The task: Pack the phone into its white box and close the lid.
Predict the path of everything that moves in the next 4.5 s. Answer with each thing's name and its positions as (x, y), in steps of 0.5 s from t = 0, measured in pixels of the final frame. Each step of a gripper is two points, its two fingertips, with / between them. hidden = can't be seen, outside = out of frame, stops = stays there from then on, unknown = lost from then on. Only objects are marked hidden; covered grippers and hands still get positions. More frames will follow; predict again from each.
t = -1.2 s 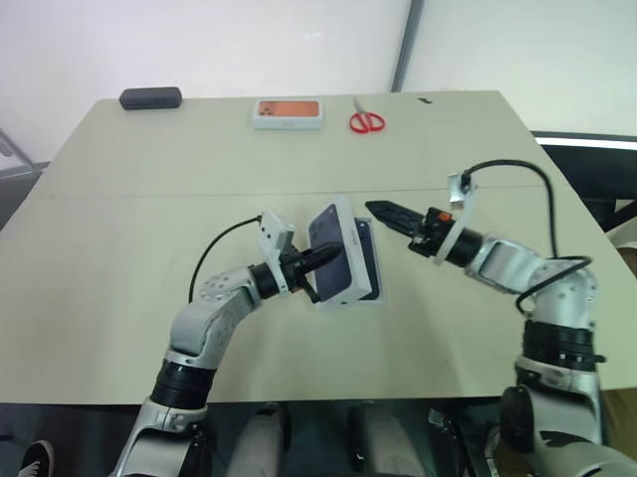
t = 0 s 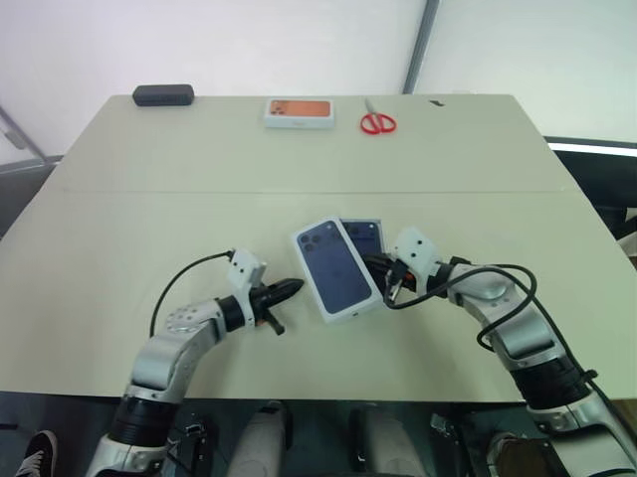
white box lid with blue phone picture: (336, 269) (348, 264) (360, 259) (366, 257) (366, 257) stops
left gripper: (304, 281)/(302, 284) (319, 271)/(317, 274) (328, 261)/(326, 264) (334, 258)/(332, 261) (334, 261)/(332, 264) (325, 252)/(323, 255) (346, 235)/(344, 239) (317, 235)/(322, 244) (272, 240)/(288, 255) (227, 244)/(253, 265)
right gripper: (360, 256)/(361, 260) (374, 255)/(375, 259) (387, 255)/(388, 259) (394, 260)/(395, 264) (394, 267)/(395, 270) (401, 243)/(402, 247) (388, 231)/(389, 234) (393, 236)/(388, 248) (405, 242)/(392, 265) (417, 248)/(396, 283)

